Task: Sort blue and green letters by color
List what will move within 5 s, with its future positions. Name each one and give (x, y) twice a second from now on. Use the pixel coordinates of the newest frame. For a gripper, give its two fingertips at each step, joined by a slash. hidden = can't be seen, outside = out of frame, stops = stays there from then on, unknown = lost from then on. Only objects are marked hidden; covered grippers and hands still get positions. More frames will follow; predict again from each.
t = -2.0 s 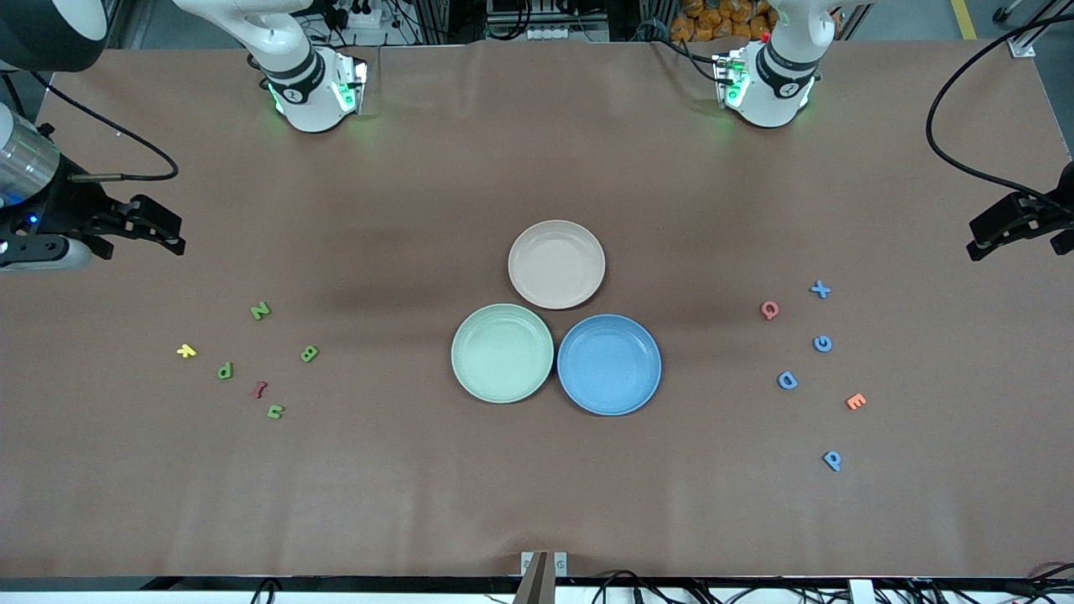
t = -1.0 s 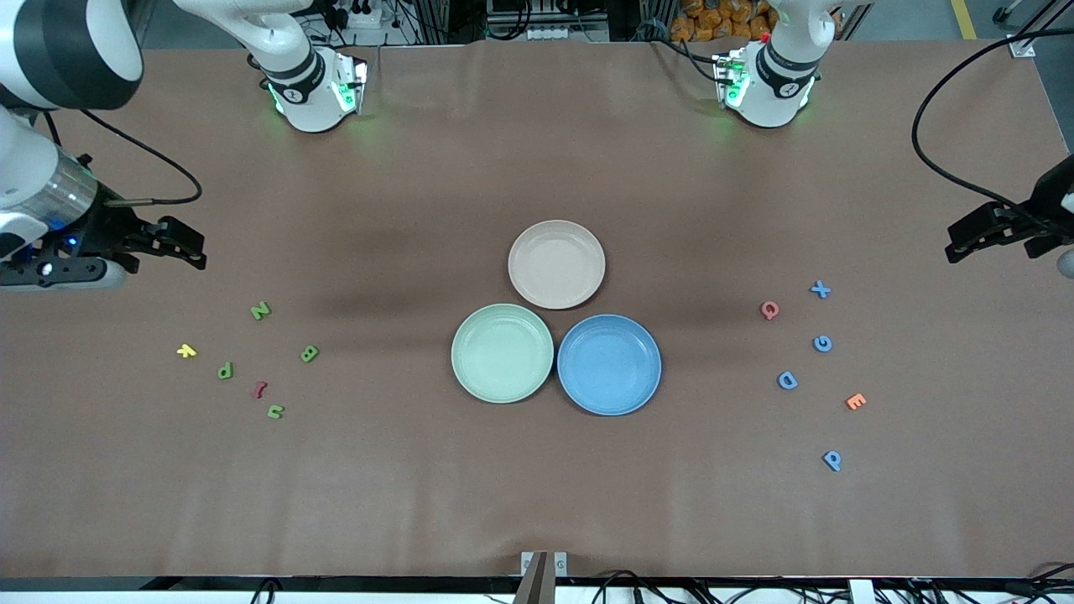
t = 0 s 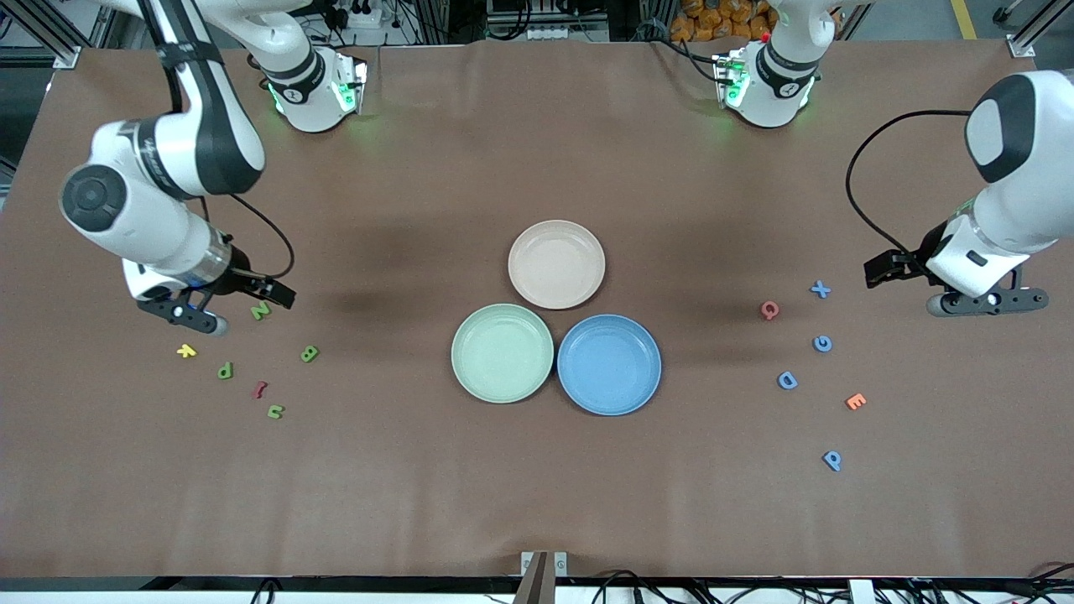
green letter B: (309, 354) (309, 354) (309, 354) (309, 354) (309, 354) (309, 354) (309, 354) (314, 357) (381, 354) (471, 332) (506, 333)
robot's left gripper: (870, 284)/(927, 281) (856, 292)/(908, 291) (839, 292)/(887, 290) (821, 294)/(866, 293) (805, 298)/(848, 298) (797, 292)/(839, 292) (799, 289)/(841, 288) (801, 287)/(843, 286) (800, 286)/(841, 284) (800, 286)/(840, 284) (806, 287)/(833, 287)
robot's right gripper: (244, 287)/(288, 302) (272, 310)/(306, 333) (288, 330)/(315, 351) (294, 337)/(316, 355) (295, 340)/(315, 356) (299, 342)/(317, 357) (303, 346)/(316, 357) (311, 352)/(320, 359) (377, 349)/(386, 357) (465, 332)/(475, 340) (507, 326)/(517, 334)

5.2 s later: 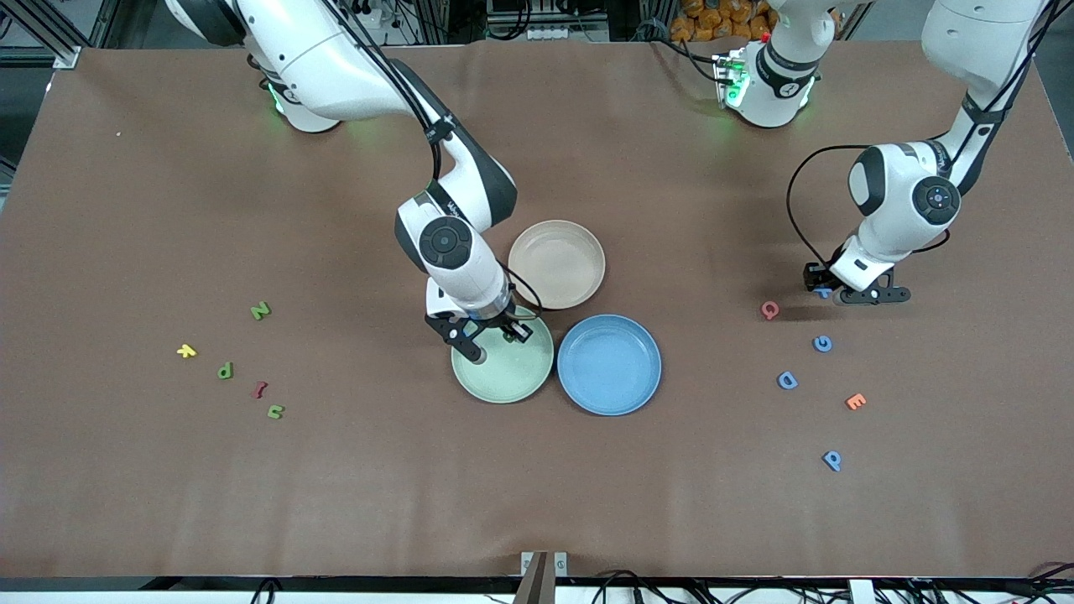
blue letter X: (822, 290) (822, 290) (822, 290) (823, 292) (826, 299) (827, 304) (816, 307) (777, 310) (722, 315) (669, 330) (643, 342)
robot's left gripper: (809, 288)/(832, 287) (811, 288)/(829, 288) (811, 288)/(829, 288) (811, 289)/(829, 288) (815, 295)/(833, 294) (815, 301)/(835, 301) (811, 303)/(832, 305) (765, 303)/(787, 305) (709, 310)/(732, 309) (672, 322)/(694, 320) (635, 332)/(657, 330)
robot's right gripper: (508, 327)/(518, 335) (501, 325)/(518, 339) (472, 331)/(505, 360) (369, 344)/(411, 366) (283, 356)/(332, 369) (238, 370)/(286, 378) (241, 380)/(285, 388) (249, 397)/(284, 403) (255, 405)/(286, 410) (263, 409)/(289, 413) (266, 413)/(278, 415)

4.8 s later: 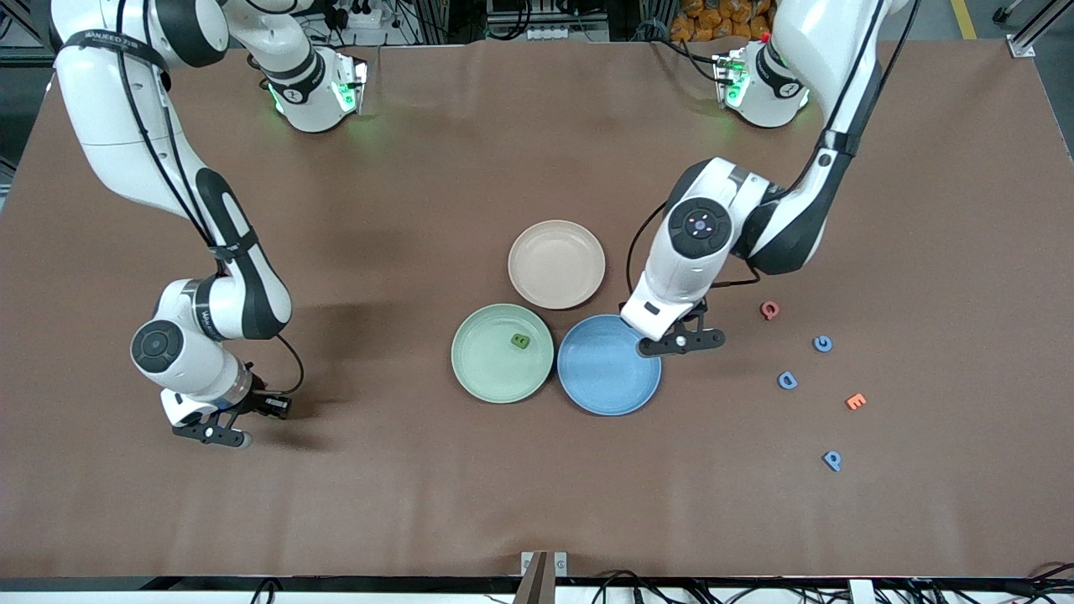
small curved green letter: (275, 411) (286, 413) (336, 410) (408, 395) (457, 375) (496, 354) (509, 350) stops
blue letter X: (643, 342) hidden hidden (614, 366) stops
robot's left gripper: (642, 326)/(664, 324) (630, 341)/(651, 338) (617, 348)/(638, 344) (614, 350)/(644, 345) (611, 353)/(656, 345) (687, 368)/(736, 367) (768, 361)/(817, 372) (820, 352)/(866, 371) (811, 351)/(854, 369) (808, 340)/(851, 358) (812, 334)/(855, 352)
robot's right gripper: (266, 412)/(283, 415) (268, 411)/(280, 414) (331, 404)/(342, 409) (409, 382)/(418, 391) (453, 359)/(460, 369) (491, 334)/(499, 345) (490, 321)/(510, 349) (458, 317)/(488, 352) (380, 307)/(418, 341) (338, 307)/(382, 333) (269, 301)/(321, 313)

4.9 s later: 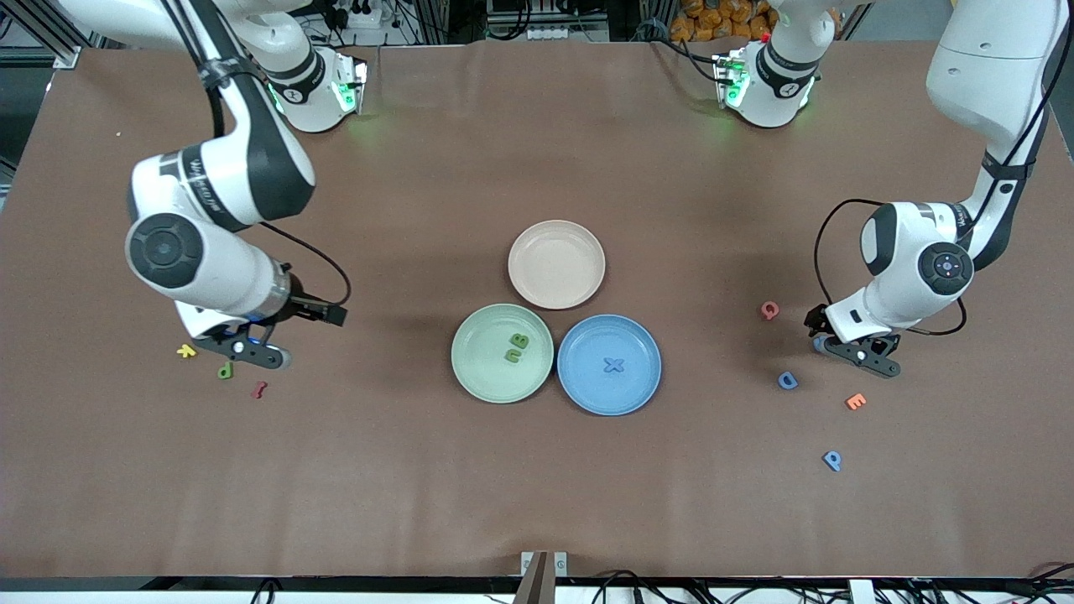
green letter N: hidden (260, 310) (260, 310) (260, 310) (260, 310) (260, 310) (260, 310) (260, 310) (269, 317) (290, 332) (349, 337)
robot's left gripper: (813, 335)/(855, 352) (804, 333)/(846, 351) (802, 333)/(843, 350) (803, 333)/(844, 350) (802, 335)/(841, 351) (802, 336)/(840, 351) (805, 340)/(832, 350) (812, 343)/(829, 350) (812, 343)/(829, 350) (800, 344)/(818, 350) (761, 342)/(779, 346)
robot's right gripper: (284, 302)/(335, 317) (209, 303)/(260, 304) (214, 302)/(260, 289) (201, 305)/(243, 283) (218, 311)/(256, 289) (236, 315)/(268, 296) (246, 313)/(271, 299) (251, 312)/(271, 301) (254, 314)/(267, 308) (280, 330)/(295, 325) (342, 331)/(357, 331)

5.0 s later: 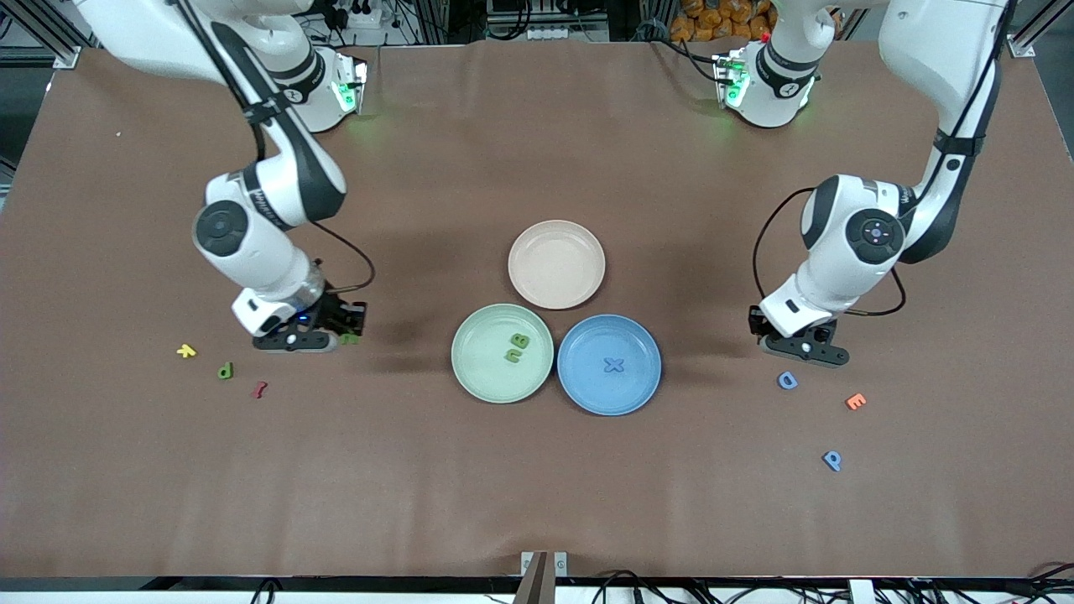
green letter N: (349, 337) (438, 337) (475, 346) (493, 351) stops
robot's left gripper: (760, 342)/(779, 346) (715, 335)/(735, 337) (669, 335)/(689, 335) (633, 352)/(652, 351) (623, 362)/(641, 359) (617, 368)/(640, 365) (612, 373)/(657, 365) (695, 375)/(742, 376) (755, 374)/(802, 384) (777, 372)/(824, 387) (769, 379)/(815, 393)
robot's right gripper: (342, 331)/(358, 331) (432, 330)/(447, 334) (471, 337)/(485, 343) (478, 334)/(502, 347) (451, 339)/(490, 360) (380, 340)/(422, 362) (281, 336)/(329, 348) (199, 341)/(250, 333) (181, 363)/(228, 347) (200, 372)/(242, 356) (203, 377)/(238, 364)

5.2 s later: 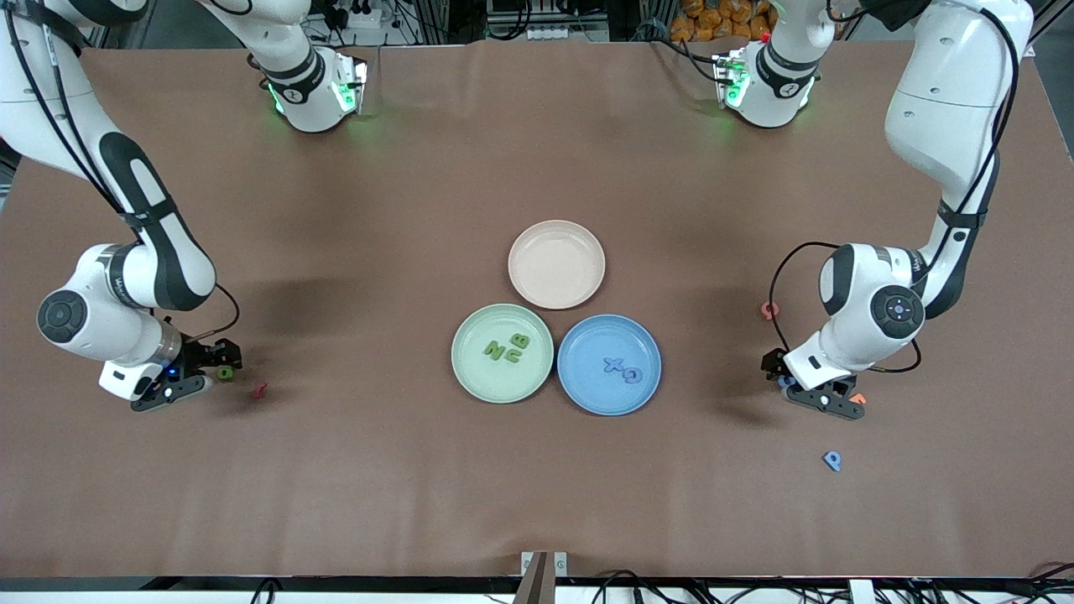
green letter P: (225, 371) (225, 371) (225, 371) (227, 371) (251, 369) (339, 357) (441, 337) (490, 334) (501, 334) stops
robot's left gripper: (770, 377)/(815, 390) (769, 373)/(814, 387) (768, 374)/(813, 387) (767, 374)/(811, 387) (769, 373)/(814, 386) (769, 378)/(814, 391) (767, 379)/(811, 393) (768, 380)/(806, 392) (772, 383)/(798, 391) stops
robot's right gripper: (204, 376)/(237, 364) (206, 376)/(234, 365) (212, 375)/(236, 365) (218, 374)/(230, 370) (239, 372)/(252, 369) (335, 358)/(348, 359) (428, 334)/(441, 338) (479, 327)/(490, 333) (481, 325)/(501, 337) (462, 330)/(500, 352) (376, 319)/(423, 338)

